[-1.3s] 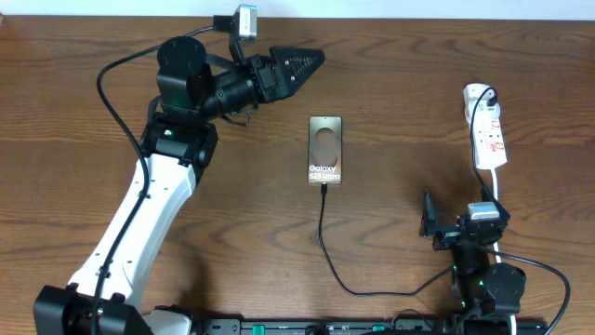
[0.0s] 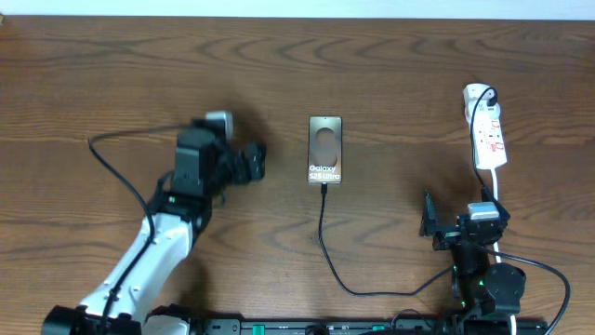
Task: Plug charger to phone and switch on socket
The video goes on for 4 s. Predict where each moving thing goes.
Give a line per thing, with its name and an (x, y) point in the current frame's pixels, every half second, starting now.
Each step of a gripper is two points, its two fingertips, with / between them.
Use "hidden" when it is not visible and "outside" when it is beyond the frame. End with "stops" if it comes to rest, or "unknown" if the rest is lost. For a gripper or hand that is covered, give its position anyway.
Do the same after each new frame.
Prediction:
robot's left gripper: (224, 148)/(263, 147) (197, 180)/(236, 175) (186, 208)/(224, 203) (180, 203)/(220, 200) (165, 190)/(212, 192) (159, 190)/(207, 192) stops

